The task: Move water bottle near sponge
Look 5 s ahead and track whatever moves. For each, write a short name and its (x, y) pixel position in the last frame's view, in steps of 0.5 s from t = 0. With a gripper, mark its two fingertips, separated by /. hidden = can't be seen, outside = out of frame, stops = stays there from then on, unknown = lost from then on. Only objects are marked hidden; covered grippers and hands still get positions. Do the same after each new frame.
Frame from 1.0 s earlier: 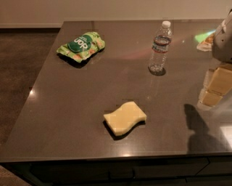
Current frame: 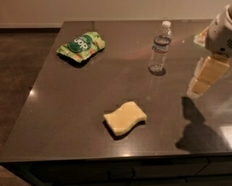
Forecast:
clear plastic water bottle: (160, 48) (160, 48) (160, 48) (160, 48) (160, 48) (159, 48) (157, 49) (158, 48) (160, 47) (160, 51) (160, 55)
robot gripper: (192, 95)/(195, 41) (181, 82)/(193, 36) (174, 71)/(192, 33) (164, 62)/(186, 29) (157, 57)/(179, 28) (153, 53)/(170, 30) (152, 50)/(159, 37) (154, 48)/(159, 38) (157, 48)/(162, 37) (157, 53)/(162, 41) (158, 58)/(162, 45)

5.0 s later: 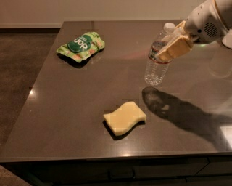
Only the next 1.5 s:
clear plastic water bottle: (160, 55) (158, 66) (156, 75) (156, 79)
robot gripper: (158, 58)/(162, 45) (156, 70)/(160, 56) (154, 78)/(158, 64) (153, 83)/(157, 68)

